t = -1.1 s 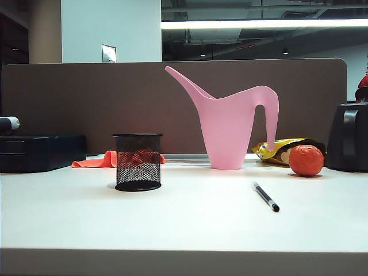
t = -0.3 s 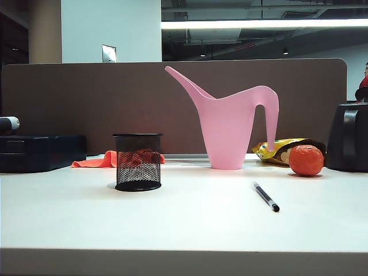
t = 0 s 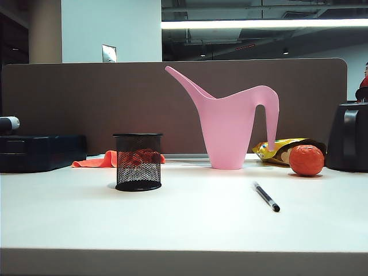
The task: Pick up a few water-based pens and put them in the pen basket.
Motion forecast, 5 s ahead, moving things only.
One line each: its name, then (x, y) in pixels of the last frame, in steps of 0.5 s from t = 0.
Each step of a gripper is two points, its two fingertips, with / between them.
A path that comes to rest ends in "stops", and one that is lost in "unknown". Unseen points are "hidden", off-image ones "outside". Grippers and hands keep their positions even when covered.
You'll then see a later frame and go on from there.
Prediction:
black pen with clear cap: (266, 197) (266, 197) (266, 197) (266, 197) (266, 197) (266, 197) (266, 197) (269, 197) (239, 151) (203, 96) (178, 69)
robot's left gripper: outside outside outside (0, 105)/(0, 105) outside outside outside outside outside outside outside
robot's right gripper: outside outside outside (290, 83)/(315, 94) (255, 148)/(283, 155) (254, 177)/(282, 182) (249, 189)/(276, 192) (259, 194)/(261, 195) (237, 166)/(238, 167) (196, 94)/(198, 95) (176, 61)/(177, 62)

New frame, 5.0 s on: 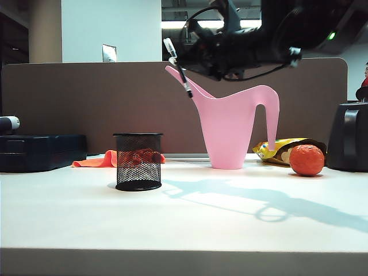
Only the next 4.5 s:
black pen with clear cap: (179, 68) (153, 88) (137, 106) (139, 143) (136, 153) stops
robot's right gripper: (176, 61)/(178, 62) (148, 75)/(149, 76) (135, 97)/(136, 98) (134, 100)/(138, 103) (140, 72)/(140, 72) (175, 47)/(175, 47) (263, 45)/(263, 46) outside outside outside

